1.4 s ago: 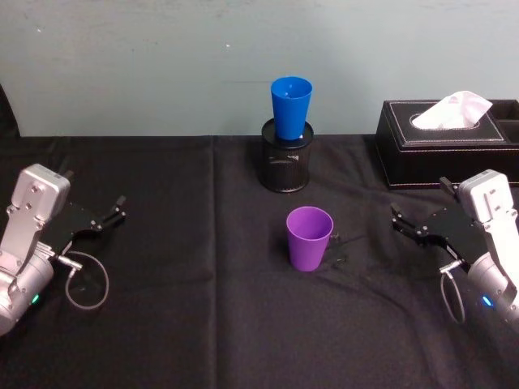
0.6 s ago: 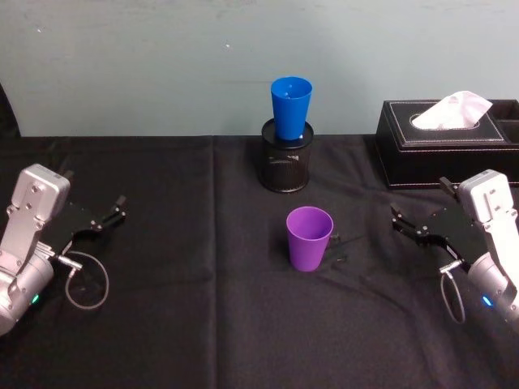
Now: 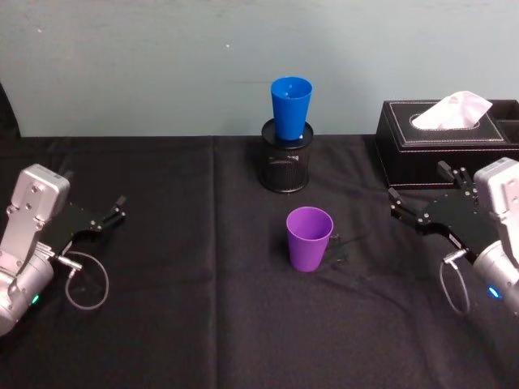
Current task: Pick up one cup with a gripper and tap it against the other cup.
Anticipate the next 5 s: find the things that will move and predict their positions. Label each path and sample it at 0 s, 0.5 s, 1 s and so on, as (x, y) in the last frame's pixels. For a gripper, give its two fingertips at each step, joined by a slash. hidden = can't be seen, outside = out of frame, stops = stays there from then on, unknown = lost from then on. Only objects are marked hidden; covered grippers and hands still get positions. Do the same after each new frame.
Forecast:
purple cup: (309, 237) (309, 237) (309, 237) (309, 237) (309, 237) (309, 237) (309, 234) (307, 201) (305, 175) stops
robot's right gripper: (393, 192)/(440, 166) (352, 248)/(386, 213) (319, 271)/(348, 235) (300, 248)/(329, 216) (287, 243)/(315, 211) (289, 239)/(313, 212) (291, 234)/(312, 211) (287, 199)/(309, 176) (285, 173)/(308, 149) stops

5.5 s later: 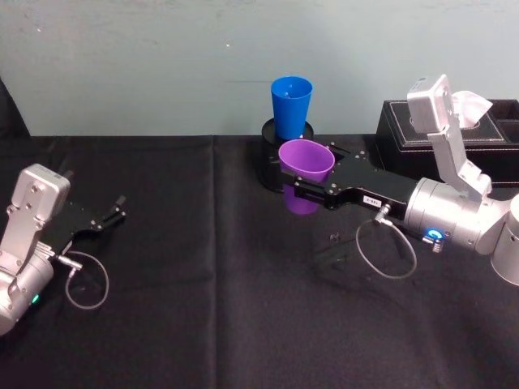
purple cup: (305, 175) (305, 175) (305, 175) (305, 175) (305, 175) (306, 166) (308, 156) (309, 145) (304, 135) (299, 130) (298, 125)
robot's right gripper: (285, 174)/(308, 149) (285, 174)/(308, 149) (285, 174)/(308, 149) (285, 174)/(308, 149) (285, 174)/(308, 149) (285, 175)/(308, 150) (287, 159)/(310, 138) (290, 139)/(315, 121) (287, 130)/(312, 113) (281, 124)/(305, 108) (278, 117)/(303, 101)

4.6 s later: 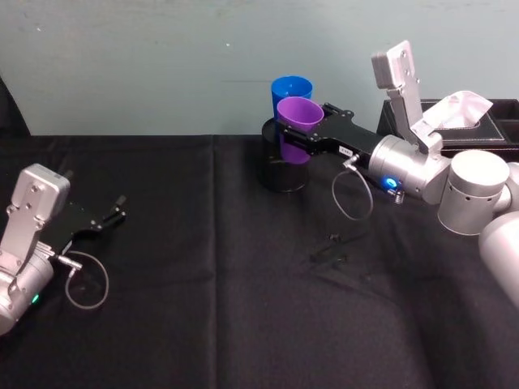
purple cup: (298, 129) (298, 124) (298, 118) stops
robot's right gripper: (280, 123)/(305, 107) (279, 115)/(303, 99) (281, 110)/(305, 94) stops

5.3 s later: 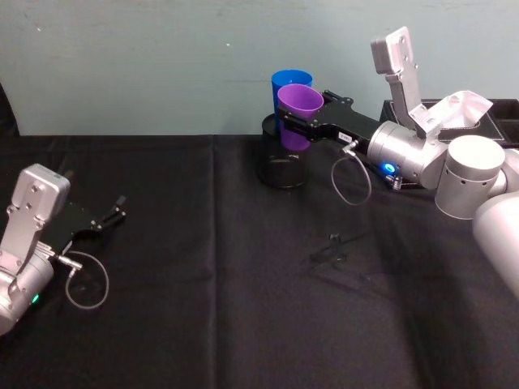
purple cup: (298, 115) (298, 115) (297, 118) (295, 138) (293, 157) (298, 189) (303, 221) (305, 234) stops
robot's right gripper: (281, 110)/(305, 94) (281, 110)/(305, 94) (278, 114)/(302, 97) (273, 131)/(296, 112) (274, 159)/(296, 136) (281, 210)/(303, 184) (286, 233)/(308, 209) (287, 234)/(309, 211) (284, 239)/(314, 206) (285, 215)/(318, 182) (345, 172)/(392, 155)

